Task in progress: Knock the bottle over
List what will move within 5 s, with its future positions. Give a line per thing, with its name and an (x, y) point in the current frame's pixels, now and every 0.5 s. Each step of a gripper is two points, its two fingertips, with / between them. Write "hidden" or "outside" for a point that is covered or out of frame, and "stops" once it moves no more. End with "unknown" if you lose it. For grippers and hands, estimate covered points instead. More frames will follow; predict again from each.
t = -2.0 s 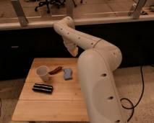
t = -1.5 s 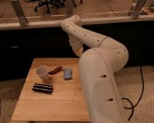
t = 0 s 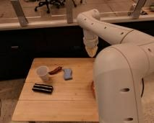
robot's right gripper: (92, 59)/(91, 58) (96, 61)/(95, 60) (102, 63)/(100, 62) (103, 64)/(101, 63) (103, 64)/(101, 64) (101, 66)/(99, 65) (102, 67)/(100, 67) (103, 69)/(102, 69) (102, 68)/(101, 67) (101, 66)/(99, 65) (100, 65)/(99, 64)

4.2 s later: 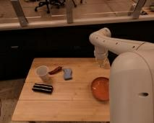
robot's right gripper: (101, 67)/(100, 66) (100, 65)/(99, 65) (101, 65)/(99, 64) (101, 64)/(100, 64) (101, 63)/(99, 63) (101, 61)/(100, 61) (100, 60)/(99, 60) (98, 58)/(96, 58) (97, 57)/(96, 57) (102, 58)/(100, 58) (105, 60)/(104, 59)

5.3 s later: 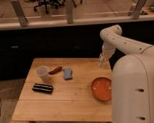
small clear plastic bottle: (102, 60) (102, 60) (102, 60) (102, 60) (102, 60) (102, 60) (102, 59) (100, 55) (98, 52) hidden hidden
robot's right gripper: (107, 60)/(105, 60) (108, 61)/(107, 60) (110, 60)/(108, 59) (109, 60)/(107, 60) (108, 60)/(107, 60) (106, 60)/(105, 59) (106, 59)/(104, 58) (103, 56)/(102, 55) stops

